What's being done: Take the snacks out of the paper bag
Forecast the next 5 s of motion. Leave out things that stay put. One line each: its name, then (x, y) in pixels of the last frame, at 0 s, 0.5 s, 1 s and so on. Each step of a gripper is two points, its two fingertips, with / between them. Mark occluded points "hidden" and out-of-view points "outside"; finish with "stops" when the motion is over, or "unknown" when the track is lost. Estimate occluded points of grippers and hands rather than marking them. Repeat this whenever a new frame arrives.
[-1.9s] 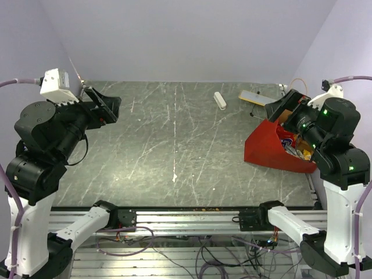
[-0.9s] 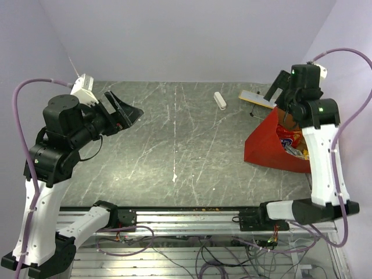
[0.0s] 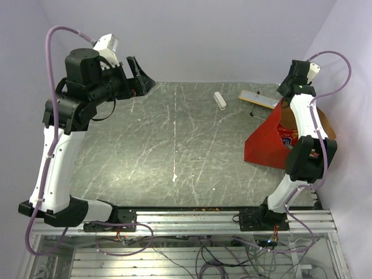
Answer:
red paper bag: (286, 141) (285, 137) (280, 141) (272, 143) (237, 148) (208, 151) (206, 151) (206, 151) (205, 150) (198, 149) (183, 147)
large red snack bag: (287, 137) (287, 134) (278, 129) (261, 133) (222, 145) (194, 150) (192, 149) (192, 149) (190, 147) (183, 147) (169, 144)
silver snack packet: hidden hidden (285, 135) (276, 137) (242, 146) (218, 151) (217, 152) (217, 152) (215, 151) (207, 151) (192, 148)
yellow candy packet: hidden hidden (291, 137) hidden (216, 139) (207, 139) (205, 139) (205, 139) (204, 139) (196, 138) (183, 135)
robot's left gripper: (133, 86)/(155, 83) (135, 89)/(158, 86) (145, 106)/(164, 100) (148, 110)/(165, 101) (147, 121)/(162, 110) (155, 131)/(167, 119) (146, 136)/(162, 124) (152, 141)/(162, 132) (161, 130)/(161, 129) (157, 123)/(157, 123) (155, 125)/(155, 125)
robot's right gripper: (286, 90)/(292, 94) (285, 90)/(285, 90) (275, 98)/(275, 98) (247, 120)/(247, 120) (198, 136)/(198, 136) (178, 135)/(189, 133) (189, 116)/(208, 110) (193, 110)/(214, 105) (206, 114)/(228, 112) (243, 118)/(268, 120) (238, 131)/(243, 131)

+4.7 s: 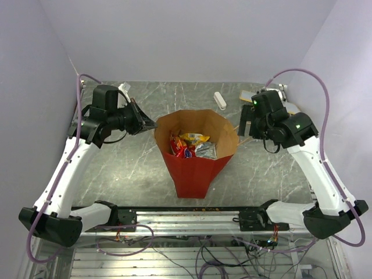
red paper bag: (195, 149) (174, 145) (154, 142) (140, 139) (146, 145) (148, 149) stops
large red snack bag: (181, 148) (161, 141) (141, 134) (126, 131) (136, 135) (138, 140) (138, 142) stops
silver snack packet: (205, 151) (184, 147) (162, 144) (146, 144) (154, 150) (158, 155) stops
yellow candy packet: (195, 138) (176, 134) (156, 130) (142, 128) (153, 133) (158, 136) (159, 137) (159, 137) hidden hidden hidden
robot's left gripper: (156, 125)/(156, 125) (151, 123)/(151, 123) (123, 103)/(123, 103) (131, 107)/(131, 107) (137, 112)/(137, 111) (139, 122)/(139, 122) (139, 122)/(139, 122) (139, 120)/(139, 120) (140, 119)/(141, 118) (141, 119)/(141, 119) (138, 123)/(138, 123)
robot's right gripper: (242, 130)/(265, 133) (228, 126)/(228, 126) (171, 124)/(171, 124) (166, 141)/(166, 141) (171, 155)/(171, 155) (174, 166)/(176, 164) (191, 149)/(210, 140) (147, 141)/(163, 136) (145, 135)/(157, 135) (138, 131)/(152, 132) (136, 134)/(141, 134)

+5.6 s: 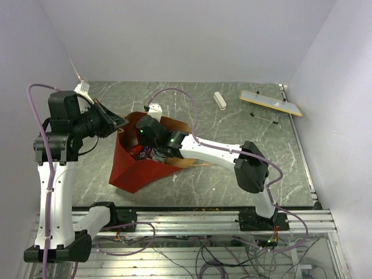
red paper bag: (148, 151) (147, 153) (145, 156) (143, 158) (143, 158) (144, 156) (144, 156) (144, 156) (144, 156) (142, 155) (138, 153)
large red snack bag: (141, 145) (145, 143) (147, 142) (148, 141) (164, 132) (195, 114) (243, 160) (240, 171) (234, 175) (231, 176) (231, 176)
robot's left gripper: (127, 121)/(127, 121) (121, 124)/(121, 123) (119, 125)/(119, 124) (119, 126)/(120, 126) (117, 125)/(118, 125) (117, 125)/(118, 124) (119, 124)/(119, 124) (120, 123)/(120, 123) (120, 123)/(121, 123) (119, 122)/(120, 122) (118, 120)/(119, 119)
robot's right gripper: (140, 135)/(140, 135) (145, 131)/(145, 131) (147, 130)/(147, 130) (142, 133)/(142, 133) (158, 109)/(158, 109) (203, 92)/(203, 92) (255, 138)/(255, 138) (243, 162)/(243, 162) (227, 138)/(244, 143) (192, 132)/(208, 127) (185, 148)/(192, 145)

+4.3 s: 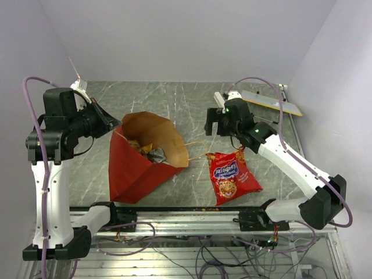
red paper bag: (144, 156) (140, 154) (136, 152) (132, 128) (133, 146) (136, 152) stops
silver snack packet: (156, 155) (153, 155) (151, 155) (145, 140) (146, 154) (148, 159) (149, 160) (148, 161) hidden hidden hidden
silver and blue snack packet: hidden hidden hidden (142, 145) (140, 159) (142, 165) (142, 165) (142, 165) hidden hidden hidden
yellow candy packet: (145, 149) (143, 149) (142, 148) (142, 126) (150, 141) (150, 145) (151, 147) (152, 148) (152, 148) (152, 149) (152, 145)
purple candy packet: hidden hidden hidden hidden (121, 158) (123, 162) (126, 165) stops
robot's left gripper: (120, 123)/(120, 123) (119, 121)/(119, 121) (116, 110)/(117, 110) (124, 76)/(124, 75) (127, 124)/(127, 124) (128, 128)/(128, 127) (133, 134)/(133, 134) (133, 127)/(134, 127) stops
robot's right gripper: (206, 127)/(225, 126) (185, 143)/(195, 139) (183, 152)/(183, 152) (169, 147)/(169, 147) (164, 173)/(164, 173) (174, 171)/(180, 166) (155, 171)/(162, 160) (147, 174)/(148, 161) (153, 172)/(151, 161) (152, 172)/(149, 161) (147, 163)/(147, 159)

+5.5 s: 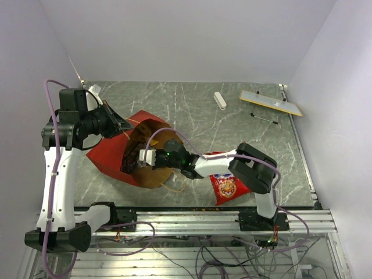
silver snack packet: (145, 157) (149, 152) (183, 141) hidden (219, 132) stops
silver and blue snack packet: (142, 161) (142, 159) (142, 159) (142, 159) (142, 159) (142, 159) (142, 159) (142, 159) hidden hidden (147, 154)
robot's left gripper: (133, 127)/(133, 126) (133, 127)/(133, 126) (133, 128)/(134, 127) (133, 129)/(133, 128) (132, 131)/(132, 131) (133, 134)/(133, 134) (133, 135)/(133, 135) (133, 136)/(133, 136) (131, 135)/(132, 135) stops
robot's right gripper: (146, 155)/(146, 155) (153, 158)/(153, 158) (186, 149)/(186, 149) (224, 130)/(224, 130) (223, 130)/(223, 130) (218, 129)/(222, 126) (182, 152)/(185, 144) (153, 167)/(152, 157) (146, 166)/(144, 158) (146, 158)/(146, 158) (151, 148)/(151, 148)

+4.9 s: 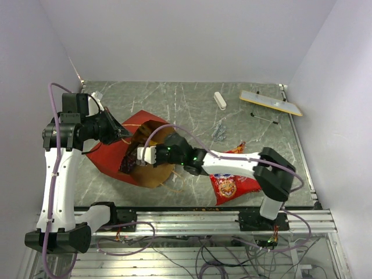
silver and blue snack packet: (141, 158) (163, 142) hidden hidden (203, 134) stops
robot's right gripper: (147, 150)/(147, 150) (173, 135)/(173, 135) (210, 119)/(210, 119) (204, 123)/(204, 123) (210, 136)/(212, 132) (192, 148)/(195, 140) (147, 166)/(148, 153) (146, 158)/(147, 145) (145, 148)/(146, 136) (144, 141)/(144, 139) (145, 144)/(145, 144)

